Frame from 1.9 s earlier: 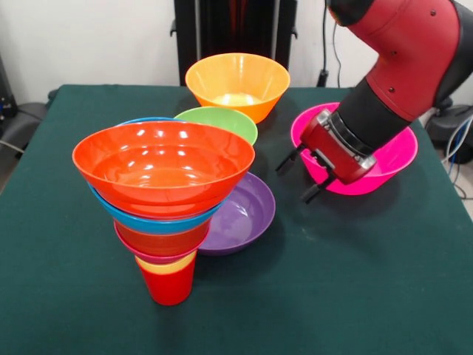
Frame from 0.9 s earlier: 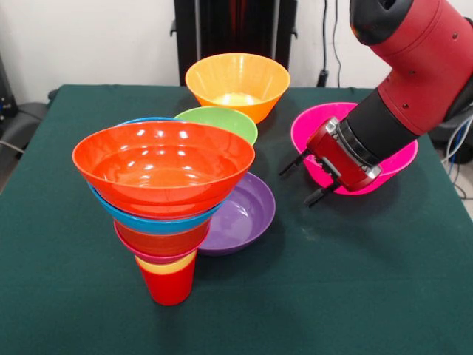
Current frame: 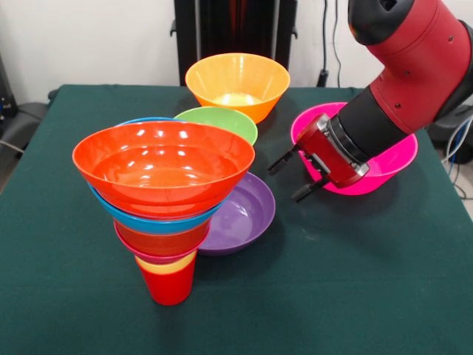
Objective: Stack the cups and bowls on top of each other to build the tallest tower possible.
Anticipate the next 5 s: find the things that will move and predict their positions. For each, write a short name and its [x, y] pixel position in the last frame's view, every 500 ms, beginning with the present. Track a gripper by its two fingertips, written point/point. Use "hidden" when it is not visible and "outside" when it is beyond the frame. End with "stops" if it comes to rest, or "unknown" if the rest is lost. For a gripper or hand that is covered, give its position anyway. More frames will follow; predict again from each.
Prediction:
gripper: [293, 198]/[276, 178] [291, 199]/[273, 179] [293, 200]/[275, 180] [300, 207]/[280, 187] [300, 212]/[280, 193] [296, 212]/[276, 193] [294, 212]/[274, 192] [293, 212]/[273, 192] [292, 212]/[272, 193] [287, 217]/[268, 198] [282, 220]/[263, 201]

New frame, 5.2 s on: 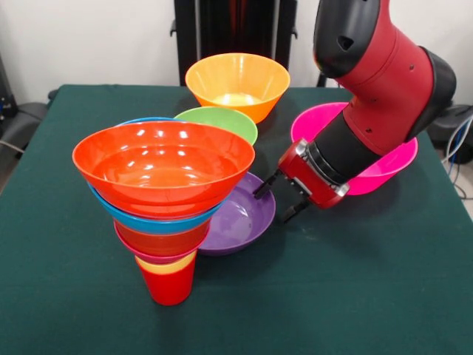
purple bowl: [220, 211] [218, 198] [218, 198] [216, 197] [216, 197] [216, 195] [216, 192] [218, 182] [221, 167] [221, 157] [220, 149]
gripper: [280, 220]/[262, 202] [264, 209]/[264, 209] [264, 209]/[264, 209] [261, 208]/[261, 208] [261, 208]/[261, 207] [261, 208]/[261, 207] [262, 206]/[262, 206] [264, 197]/[263, 197] [266, 188]/[266, 188] [264, 180]/[264, 180] [264, 177]/[264, 177]

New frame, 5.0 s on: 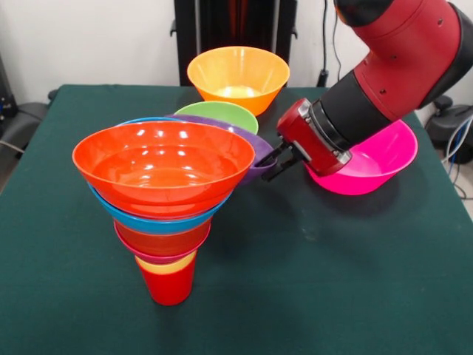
purple bowl: [220, 149] [223, 122] [231, 97] [237, 77] [239, 39] [214, 8] [165, 0] [160, 0] [190, 0] [188, 0] [126, 0]
gripper: [264, 177]/[264, 177] [269, 158]/[269, 158] [277, 128]/[277, 128] [286, 107]/[286, 107] [292, 73]/[292, 73] [266, 34]/[266, 34] [218, 1]/[218, 1] outside [276, 4]/[276, 4] [286, 1]/[286, 1] [243, 1]/[243, 1]

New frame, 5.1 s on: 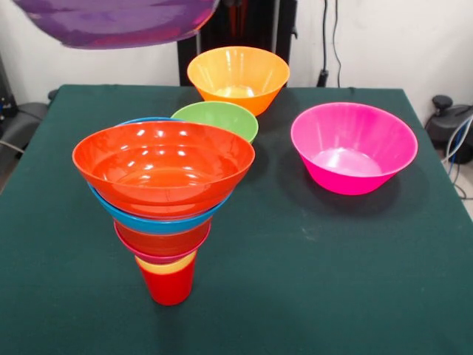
purple bowl: [111, 0] [91, 0] [94, 7] [106, 22] [123, 34] [149, 53] [169, 76] [176, 98] [178, 120] [184, 124] [189, 112]
gripper: [232, 0]/[232, 0] outside [216, 9]/[216, 9] [222, 28]/[222, 28] [233, 35]/[233, 35] [269, 44]/[269, 44] [290, 65]/[290, 65] [297, 88]/[297, 88] [295, 106]/[295, 106] [298, 112]/[298, 112] [311, 102]/[311, 102]

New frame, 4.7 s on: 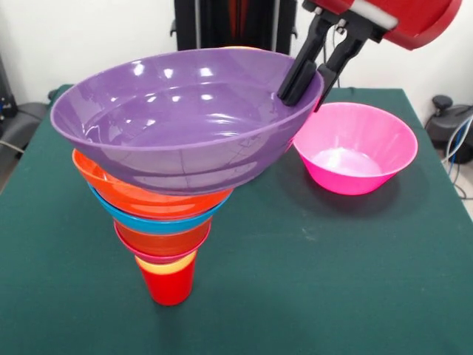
purple bowl: [188, 121] [191, 106] [153, 77] [135, 22] [120, 9] [118, 40] [119, 56] [120, 67] [127, 80] [132, 89] [140, 95]
gripper: [303, 108]/[303, 108] [308, 96]/[308, 96] [278, 75]/[278, 75] [263, 29]/[263, 29] [247, 13]/[247, 13] [230, 41]/[230, 41] [224, 58]/[224, 58] [223, 64]/[223, 64] [228, 76]/[228, 76] [231, 85]/[231, 85] [235, 89]/[235, 89]

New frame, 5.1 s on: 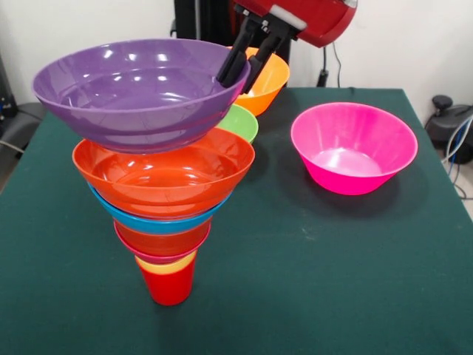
purple bowl: [142, 95] [160, 104] [161, 108] [133, 100] [123, 105] [123, 106] [123, 100] [123, 98] [124, 98] [126, 98] [128, 99]
gripper: [238, 90]/[238, 90] [250, 99]/[250, 99] [251, 103]/[251, 103] [224, 99]/[224, 99] [212, 107]/[212, 107] [214, 108]/[214, 108] [214, 102]/[214, 102] [214, 99]/[214, 99] [214, 100]/[214, 100] [216, 100]/[216, 100] [218, 100]/[218, 100]

